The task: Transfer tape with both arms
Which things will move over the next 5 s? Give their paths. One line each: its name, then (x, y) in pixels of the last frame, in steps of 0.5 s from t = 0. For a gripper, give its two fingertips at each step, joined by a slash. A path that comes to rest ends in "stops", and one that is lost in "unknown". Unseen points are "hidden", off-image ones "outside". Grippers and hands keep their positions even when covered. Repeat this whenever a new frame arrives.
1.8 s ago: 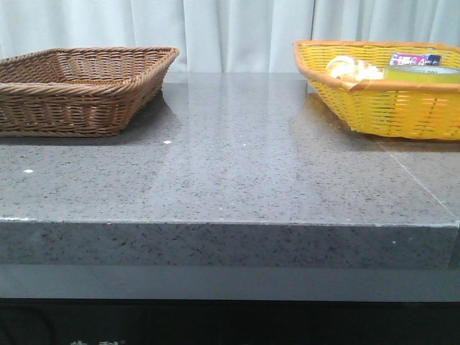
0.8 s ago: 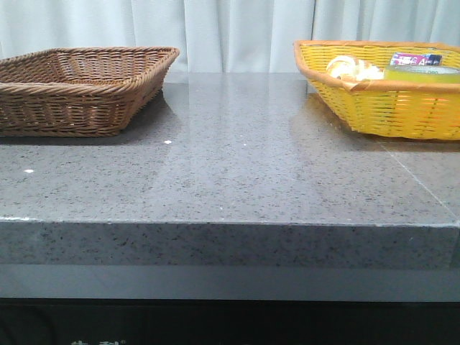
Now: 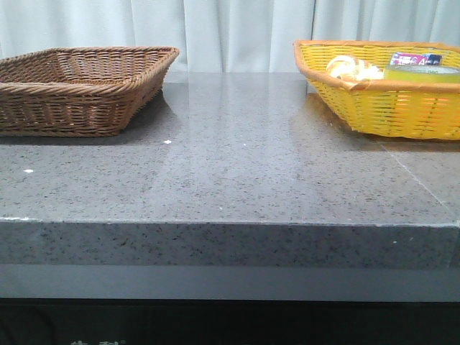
yellow tape roll: (424, 86) (424, 86) (424, 86) (424, 86) (424, 86) (424, 86) (428, 74) hidden hidden hidden (215, 83)
robot's right gripper: outside outside outside outside outside (434, 80)/outside (443, 85)/(459, 85) (456, 14)/outside outside (238, 7)/(254, 8) (236, 96)/(251, 93)

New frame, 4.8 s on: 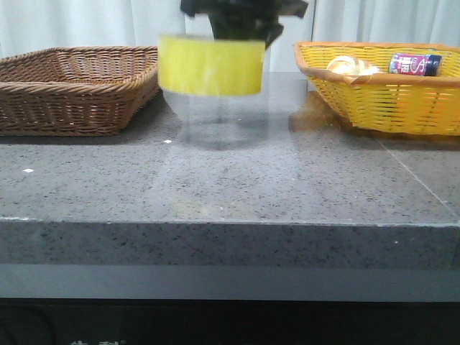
yellow tape roll: (211, 65) (221, 116) (221, 117) (221, 117) (221, 117) (221, 117) (221, 117) (221, 117) (221, 117) (223, 101) (230, 56)
robot's left gripper: outside outside outside outside outside outside outside (213, 30)/(246, 36) (232, 99)/(261, 109) (237, 127)/(256, 134) (252, 65)/(264, 67)
robot's right gripper: (228, 76)/(243, 75) (233, 101)/(256, 96) outside outside outside outside stops

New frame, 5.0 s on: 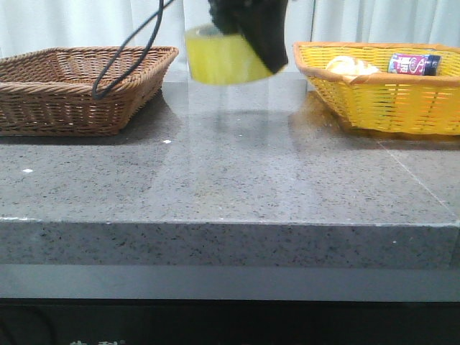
yellow tape roll: (231, 54) (181, 2) (75, 3) (59, 57) (68, 83) stops
robot's left gripper: (253, 61)/(264, 63) outside/(213, 1) (99, 3)/(111, 5) (88, 71)/(100, 73) (83, 58)/(109, 61) outside outside outside stops

